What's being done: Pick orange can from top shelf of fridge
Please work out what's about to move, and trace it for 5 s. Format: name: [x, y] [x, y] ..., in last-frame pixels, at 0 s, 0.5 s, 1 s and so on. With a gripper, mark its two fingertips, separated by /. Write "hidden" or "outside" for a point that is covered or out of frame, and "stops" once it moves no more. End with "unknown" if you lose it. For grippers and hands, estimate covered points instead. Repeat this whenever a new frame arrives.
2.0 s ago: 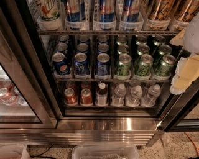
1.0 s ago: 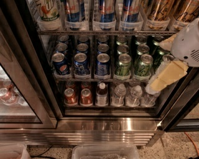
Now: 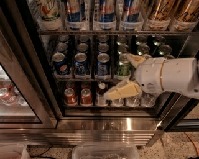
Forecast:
robot gripper: [105, 96]/[127, 56] [94, 84]/[123, 49] [89, 81]/[121, 47] [91, 81]/[127, 51] [100, 86]/[143, 66] [109, 83]/[154, 64] [104, 80]/[151, 60] [110, 75]/[160, 55] [123, 71]/[176, 50] [125, 68]/[179, 49] [129, 64]/[186, 46]

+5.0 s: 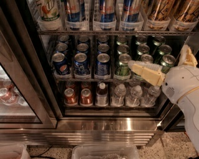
robot gripper: [129, 64]/[186, 46] [135, 59]/[193, 43] [141, 55]/[198, 40] [142, 53]/[198, 39] [146, 49]/[198, 36] [150, 51]/[198, 39] [155, 54]/[198, 43] [156, 53]/[198, 41] [155, 49]/[198, 38] [153, 48]/[198, 37] [151, 45]/[198, 35]

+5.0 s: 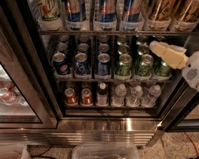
robot gripper: [151, 45]/[198, 35] [143, 39]/[198, 34] [134, 38]/[193, 33] [130, 37]/[189, 30] [131, 33]/[189, 26] [135, 30]/[182, 25] [141, 21]/[177, 16] [142, 11]/[177, 7] [144, 9]/[177, 5] stops

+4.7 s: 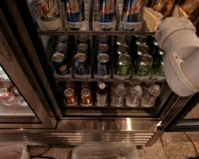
orange LaCroix can: [161, 11] [161, 11] [161, 11] [161, 11] [160, 10] [160, 10] [161, 8] [163, 6] [165, 3] [171, 4] [172, 8]
robot gripper: [144, 8]/[177, 5] [144, 8]/[176, 6] [143, 8]/[176, 5] [143, 7]/[173, 5] [145, 7]/[172, 6] [145, 7]/[172, 5] [146, 6]/[173, 4] [148, 3]/[174, 3] [149, 0]/[177, 0] [154, 0]/[185, 1] [155, 4]/[187, 4]

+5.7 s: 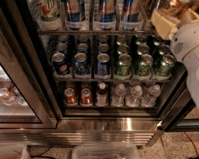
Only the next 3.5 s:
orange LaCroix can: [171, 16] [162, 24] [155, 31] [150, 40] [148, 44] [146, 46] [135, 51] [130, 64]
robot gripper: [154, 11]/[187, 11] [146, 27]/[178, 21] [139, 37]/[171, 28] [135, 47]/[165, 34] [134, 52]/[164, 37] [131, 55]/[161, 38] [123, 62]/[150, 40] [120, 78]/[145, 50]

